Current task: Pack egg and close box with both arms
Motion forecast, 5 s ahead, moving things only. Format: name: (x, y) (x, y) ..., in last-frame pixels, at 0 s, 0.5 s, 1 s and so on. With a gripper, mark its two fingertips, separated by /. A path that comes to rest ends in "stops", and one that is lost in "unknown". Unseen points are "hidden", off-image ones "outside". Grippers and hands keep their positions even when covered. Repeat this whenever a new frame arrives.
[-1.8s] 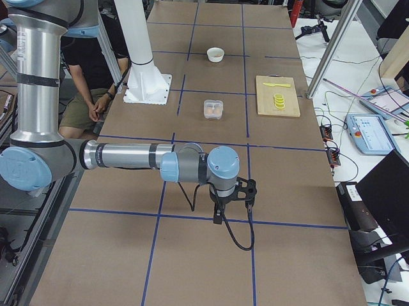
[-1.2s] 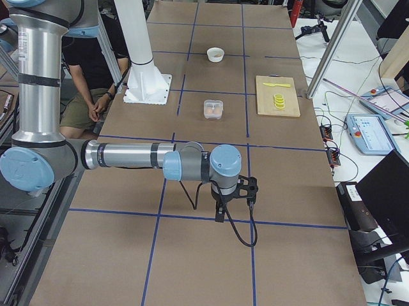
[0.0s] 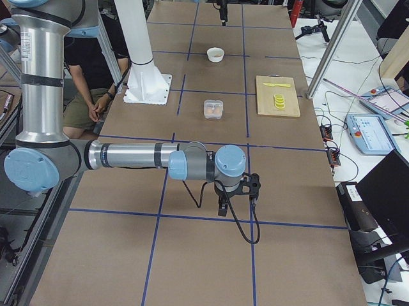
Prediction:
robot's left gripper: (225, 23)/(223, 27) (215, 39)/(216, 44) (212, 47)/(213, 53) (213, 51)/(214, 56) (214, 52)/(215, 57) (215, 54)/(216, 59) (216, 56)/(217, 61) (217, 55)/(218, 61) (218, 55)/(218, 61) (218, 55)/(218, 60) (219, 53)/(220, 58)

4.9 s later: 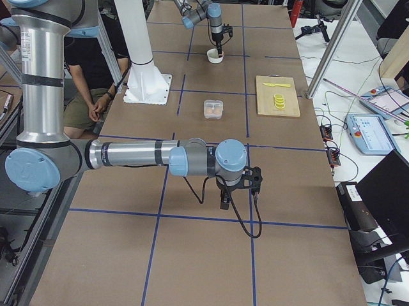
brown egg: (220, 55) (221, 52) (221, 52) (219, 73) (217, 89) (215, 101) (216, 103) (216, 104) (217, 105) hidden hidden
robot's left gripper: (219, 53)/(220, 58) (217, 45)/(217, 50) (221, 52)/(221, 55) (220, 73)/(221, 75) (215, 94)/(217, 95) (213, 101)/(215, 102) (214, 96)/(216, 98) (222, 78)/(224, 81) (235, 48)/(236, 53) (250, 25)/(250, 32) (252, 20)/(249, 27)
robot's right gripper: (227, 181)/(225, 203) (227, 180)/(225, 203) (227, 177)/(225, 199) (227, 177)/(225, 199) (227, 177)/(225, 199) (227, 177)/(225, 200) (227, 176)/(226, 199) (230, 161)/(228, 182) (225, 142)/(224, 156) (213, 136)/(213, 136) (212, 114)/(212, 114)

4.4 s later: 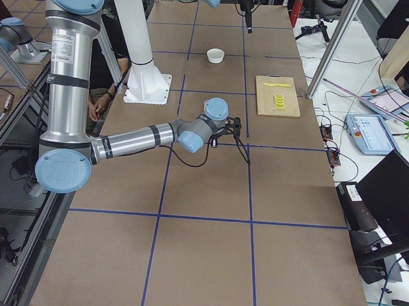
robot's left gripper: (249, 29)/(249, 35) (252, 20)/(250, 28) (253, 17)/(250, 25) (252, 16)/(249, 24) (252, 10)/(247, 18) outside/(242, 4) outside outside stops
robot's right gripper: (214, 139)/(214, 141) (212, 119)/(212, 119) (214, 98)/(214, 98) (217, 84)/(217, 86) (232, 83)/(230, 96) (239, 117)/(242, 131) (229, 155)/(231, 173) (226, 174)/(225, 194) (224, 188)/(223, 210) (218, 197)/(216, 220) (218, 197)/(216, 220)

